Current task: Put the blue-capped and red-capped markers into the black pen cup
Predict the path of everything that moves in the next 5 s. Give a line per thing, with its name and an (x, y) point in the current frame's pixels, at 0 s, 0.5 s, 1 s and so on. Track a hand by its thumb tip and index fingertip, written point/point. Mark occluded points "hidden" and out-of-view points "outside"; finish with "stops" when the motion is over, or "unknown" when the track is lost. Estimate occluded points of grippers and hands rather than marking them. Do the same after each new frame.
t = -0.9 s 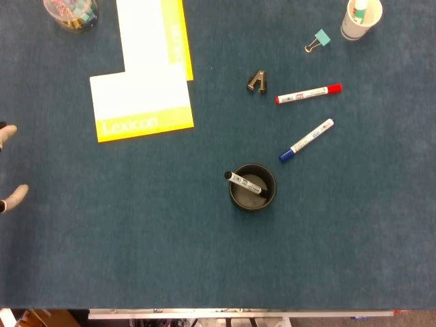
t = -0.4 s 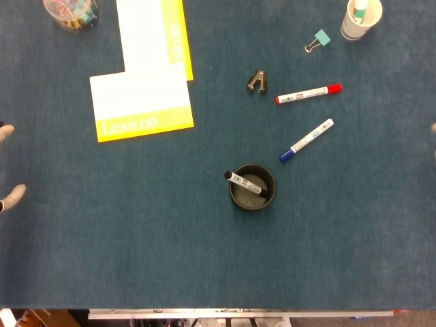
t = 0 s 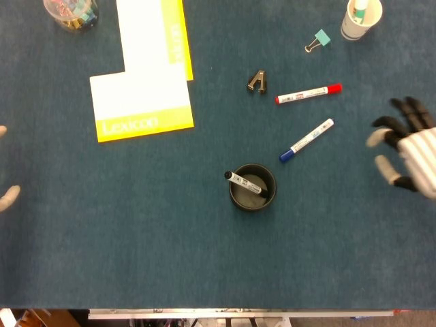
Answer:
blue-capped marker: (307, 140) (307, 140) (307, 140) (307, 140) (309, 140) (310, 140) (298, 136) (258, 168) (249, 191) (247, 196) (247, 194)
left robot hand: (17, 189)/(5, 129) (14, 190)/(1, 130) (9, 190)/(0, 131) (6, 191)/(0, 132) (5, 191)/(0, 133) (3, 192)/(0, 133) (5, 190)/(0, 132) (3, 189)/(0, 131) stops
right robot hand: (379, 159)/(369, 143) (326, 157)/(316, 140) (297, 159)/(286, 146) (293, 159)/(283, 148) (295, 158)/(287, 149) (296, 157)/(288, 148) (287, 152)/(282, 140) (258, 184)/(251, 172) (248, 202)/(242, 191) (262, 197)/(240, 141) (302, 131)/(297, 115)

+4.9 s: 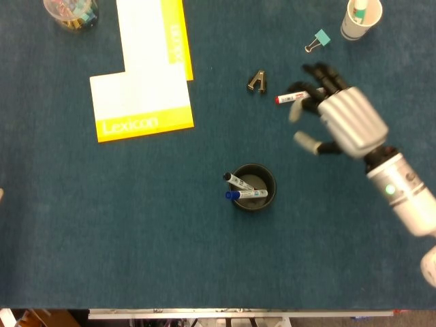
red-capped marker: (309, 94) (309, 94) (309, 94) (309, 94) (309, 94) (310, 93) (304, 94) (282, 117) (258, 165) (253, 182) (247, 179)
right robot hand: (298, 136)/(292, 120) (318, 112)/(315, 97) (305, 107)/(301, 94) (294, 104)/(289, 92) (293, 103)/(288, 92) (293, 102)/(289, 91) (289, 103)/(285, 93) (273, 122)/(270, 111) (257, 171)/(251, 159) (251, 186)/(246, 175) (255, 181)/(234, 145)

